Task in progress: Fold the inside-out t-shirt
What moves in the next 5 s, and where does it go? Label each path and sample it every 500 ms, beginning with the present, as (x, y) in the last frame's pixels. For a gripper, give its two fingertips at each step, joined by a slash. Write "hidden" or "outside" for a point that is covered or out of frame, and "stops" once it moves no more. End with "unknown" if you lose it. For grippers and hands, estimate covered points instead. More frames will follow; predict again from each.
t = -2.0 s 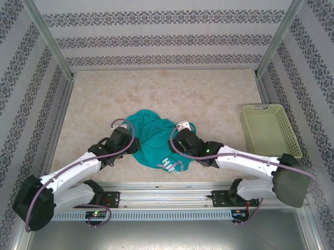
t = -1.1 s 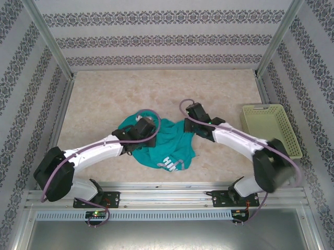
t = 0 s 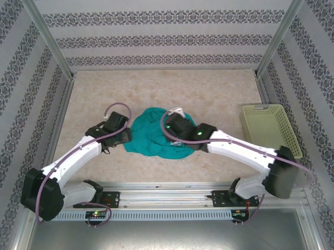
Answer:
robot's left gripper: (114, 137)/(127, 135) (160, 129)/(174, 131) (176, 127)/(176, 127) (158, 116)/(158, 116) (137, 156)/(138, 157) (144, 142)/(157, 144) (149, 148)/(149, 148) (151, 147)/(151, 147) (153, 145)/(153, 145) (143, 144)/(143, 144) (150, 144)/(157, 147)
robot's right gripper: (168, 130)/(181, 126) (192, 121)/(205, 124) (191, 126)/(192, 127) (185, 109)/(185, 109) (181, 150)/(189, 149) (179, 136)/(190, 137) (186, 131)/(186, 131) (187, 142)/(198, 141) (173, 141)/(179, 139) (186, 130)/(186, 130) (172, 129)/(172, 129)

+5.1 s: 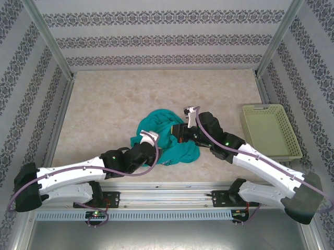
robot's left gripper: (152, 145)/(159, 149) (156, 137)/(163, 139) (163, 139)/(164, 139) (165, 144)/(165, 144) (166, 144)/(166, 144) (167, 143)/(167, 143) (154, 134)/(154, 134) (154, 140)/(163, 143) (157, 138)/(162, 139) (163, 138)/(163, 138) (161, 143)/(161, 143)
robot's right gripper: (171, 128)/(171, 128) (171, 130)/(171, 130) (186, 125)/(186, 125) (183, 132)/(191, 131) (173, 142)/(180, 143) (173, 142)/(178, 143) (175, 136)/(175, 136) (175, 136)/(175, 136) (174, 136)/(174, 136) (180, 134)/(180, 134) (183, 133)/(185, 133)

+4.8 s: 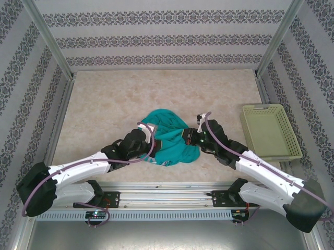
robot's left gripper: (161, 141)/(161, 141) (164, 140)/(165, 140) (165, 140)/(165, 140) (159, 132)/(159, 132) (159, 136)/(162, 137) (154, 144)/(159, 145) (164, 146)/(169, 148) (163, 145)/(169, 147) (162, 144)/(168, 146) (159, 143)/(166, 145) (154, 143)/(161, 144)
robot's right gripper: (183, 132)/(183, 132) (177, 141)/(184, 141) (174, 144)/(183, 143) (175, 142)/(175, 142) (175, 140)/(175, 140) (179, 139)/(181, 139) (196, 147)/(207, 146) (184, 150)/(195, 146) (189, 147)/(196, 144) (194, 144)/(194, 144) (206, 138)/(206, 138)

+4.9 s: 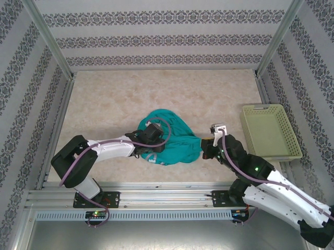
robot's left gripper: (154, 143)/(161, 144) (155, 144)/(162, 145) (152, 141)/(162, 144) (175, 140)/(187, 147) (176, 141)/(179, 142) (179, 143)/(179, 144) (182, 144)/(182, 144) (181, 143)/(181, 143) (183, 144)/(183, 144) (182, 141)/(182, 141) (177, 135)/(177, 135)
robot's right gripper: (202, 139)/(202, 139) (213, 136)/(213, 136) (208, 130)/(219, 132) (211, 138)/(221, 141) (201, 142)/(211, 144) (188, 146)/(196, 146) (195, 141)/(201, 142) (196, 147)/(204, 148) (192, 149)/(200, 149) (198, 147)/(198, 147) (196, 146)/(196, 146)

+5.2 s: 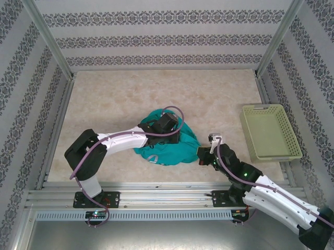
teal t-shirt: (165, 139) (165, 139) (165, 139) (165, 139) (165, 139) (165, 139) (165, 139) (162, 140) (158, 143) (157, 143) (159, 141)
robot's left gripper: (176, 136)/(177, 136) (174, 138)/(182, 141) (179, 138)/(186, 142) (177, 134)/(178, 134) (168, 123)/(168, 123) (171, 118)/(171, 118) (157, 125)/(157, 125) (114, 140)/(114, 140) (99, 144)/(99, 144) (98, 141)/(98, 141) (109, 133)/(109, 133)
robot's right gripper: (198, 148)/(198, 148) (198, 149)/(198, 149) (197, 147)/(197, 147) (198, 147)/(198, 147) (194, 145)/(194, 145) (197, 146)/(202, 145) (200, 138)/(211, 139) (182, 121)/(196, 122) (156, 119)/(169, 117) (188, 124)/(193, 124) (197, 121)/(208, 123)

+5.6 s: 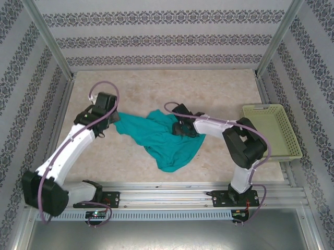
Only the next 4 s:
teal t-shirt: (162, 138) (155, 141) (153, 139) (158, 140) (158, 144) (156, 149) (154, 151) (154, 150) (156, 119)
robot's left gripper: (108, 114)/(108, 114) (134, 79)/(134, 79) (115, 116)/(130, 112) (125, 141)/(134, 138) (141, 113)/(149, 111) (117, 122)/(132, 119) (117, 140)/(127, 138) (122, 133)/(122, 133) (112, 104)/(112, 104)
robot's right gripper: (177, 131)/(187, 131) (164, 144)/(175, 145) (167, 116)/(179, 115) (164, 125)/(174, 123) (174, 143)/(184, 144) (175, 127)/(188, 128) (179, 122)/(190, 123) (191, 118)/(191, 118) (213, 98)/(213, 98)

